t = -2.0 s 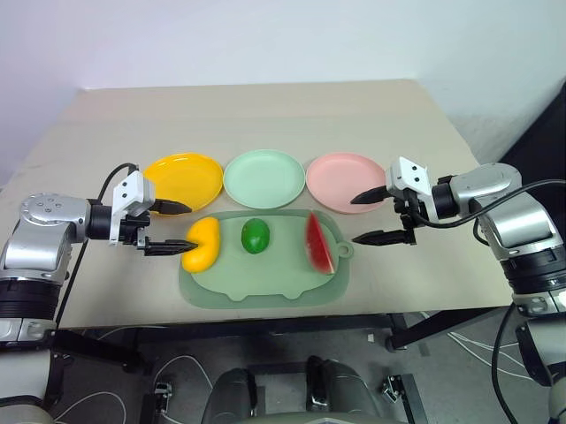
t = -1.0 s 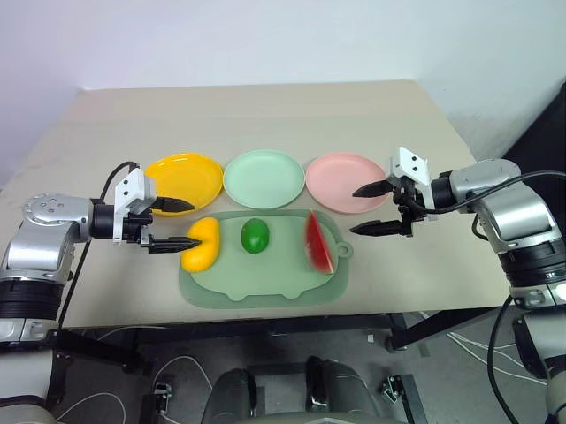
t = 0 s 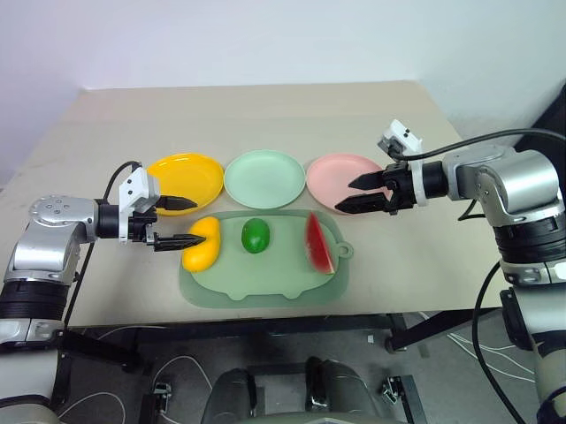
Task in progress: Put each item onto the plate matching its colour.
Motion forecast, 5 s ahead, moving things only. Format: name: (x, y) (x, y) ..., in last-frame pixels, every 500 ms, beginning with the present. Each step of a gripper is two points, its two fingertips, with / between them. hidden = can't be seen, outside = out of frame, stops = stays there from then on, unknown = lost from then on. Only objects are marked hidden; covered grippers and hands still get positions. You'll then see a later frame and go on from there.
right gripper: (334, 208)/(348, 185) (326, 206)/(336, 198) (317, 204)/(325, 200) (321, 201)/(330, 199) (320, 216)/(329, 214) (318, 226)/(327, 224) (312, 232)/(322, 229) (308, 235)/(319, 231) (309, 242)/(321, 238) (299, 241)/(317, 238) (304, 238)/(315, 237)

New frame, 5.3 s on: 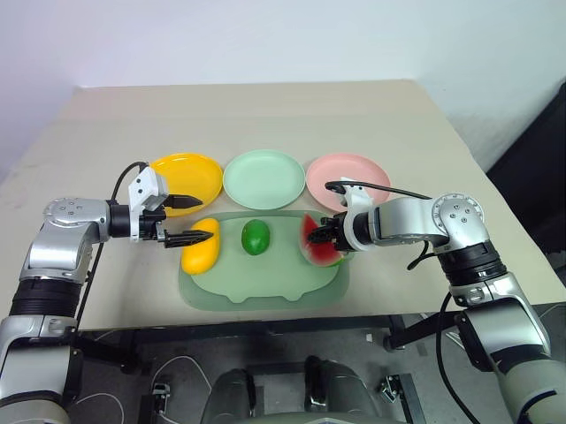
red watermelon slice: (320, 242) (326, 239) (329, 238) (326, 246) (322, 253) (320, 253) (319, 254) (319, 254) (318, 253) (316, 252) (314, 248)
right gripper: (307, 237)/(314, 237) (313, 231)/(320, 232) (317, 227)/(323, 228) (308, 232)/(315, 232) (298, 240)/(306, 238) (292, 246)/(303, 243) (303, 255)/(318, 234) (312, 265)/(322, 232) (313, 269)/(321, 236) (315, 273)/(318, 239) (313, 268)/(316, 239)

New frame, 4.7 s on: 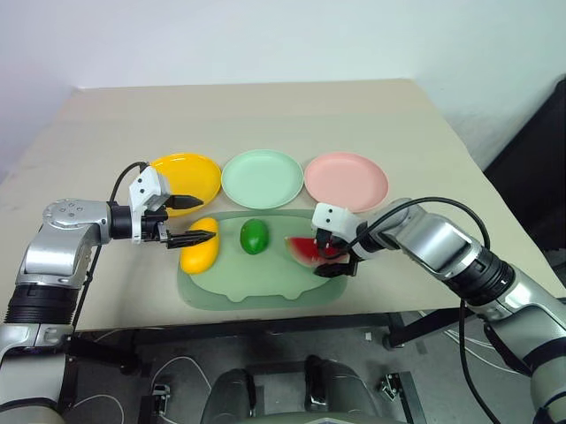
red watermelon slice: (315, 251) (313, 246) (318, 241) (323, 215) (334, 191) (348, 181) (354, 182) (351, 184) stops
right gripper: (313, 272)/(316, 239) (313, 264)/(316, 238) (317, 261)/(320, 234) (318, 240)/(323, 208) (325, 216)/(333, 184) (335, 201)/(345, 173) (339, 197)/(351, 175) (337, 199)/(350, 175) (333, 194)/(348, 174) (325, 163)/(337, 158) (320, 110)/(328, 115)

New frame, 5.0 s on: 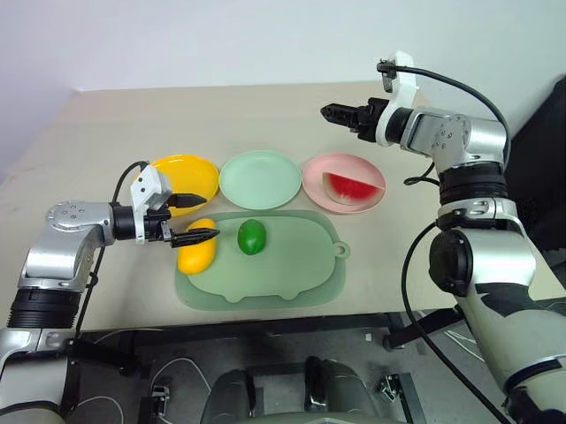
green lime: (252, 236) (252, 236) (252, 236) (252, 236) (252, 236) (252, 236) (252, 236) (252, 236) (252, 236) (256, 238) (264, 234)
right gripper: (320, 110)/(328, 115) (293, 151)/(302, 152) (261, 194)/(272, 192) (252, 215)/(263, 211) (240, 228)/(252, 222) (233, 231)/(248, 223) (237, 229)/(250, 222) (232, 224)/(246, 218) (237, 225)/(251, 219) (240, 228)/(255, 222) (247, 241)/(266, 224)

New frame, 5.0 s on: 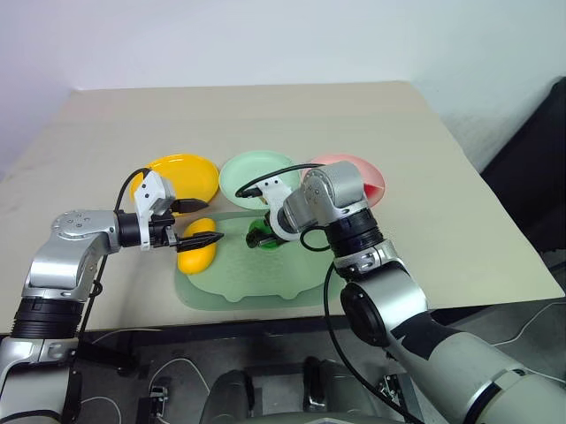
green lime: (264, 234) (265, 234) (262, 236) (257, 240) (267, 223) (258, 175) (253, 166) (259, 166) (263, 181) (268, 187) (266, 182)
left gripper: (224, 234)/(210, 205) (224, 233)/(210, 203) (225, 231)/(210, 202) (225, 229)/(210, 200) (226, 227)/(211, 197) (227, 226)/(212, 196) (227, 226)/(212, 196) (226, 229)/(211, 198) (223, 227)/(208, 196) (221, 231)/(204, 201) (215, 232)/(198, 201)
right gripper: (247, 241)/(266, 224) (245, 243)/(266, 225) (242, 246)/(263, 228) (242, 248)/(258, 232) (252, 231)/(267, 217) (241, 182)/(258, 169) (235, 171)/(256, 159) (243, 171)/(264, 160) (248, 185)/(266, 168) (254, 194)/(268, 174) (252, 186)/(270, 166)

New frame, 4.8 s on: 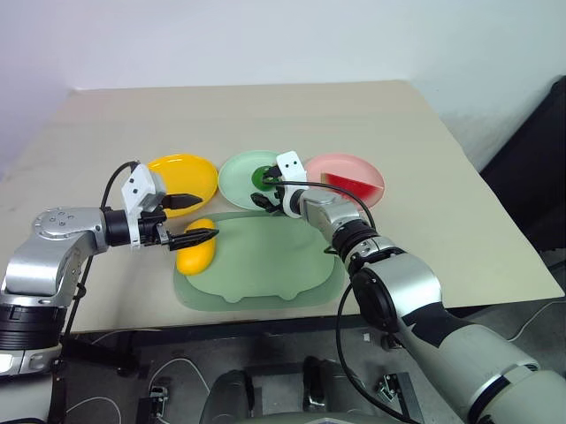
green lime: (265, 178) (268, 187) stops
left gripper: (219, 231)/(203, 200) (207, 235)/(191, 203) (193, 243)/(174, 211) (191, 245)/(169, 220) (201, 242)/(177, 223) (213, 239)/(187, 223) (217, 235)/(190, 222) (217, 236)/(189, 224) (213, 236)/(184, 226) (212, 232)/(182, 227) (222, 231)/(194, 226)
right gripper: (250, 196)/(265, 171) (254, 171)/(277, 157) (248, 161)/(276, 152) (240, 159)/(269, 149) (234, 159)/(265, 150) (230, 163)/(261, 155) (230, 170)/(259, 160) (254, 193)/(273, 174) (268, 216)/(280, 188) (267, 224)/(278, 194) (260, 222)/(272, 191)

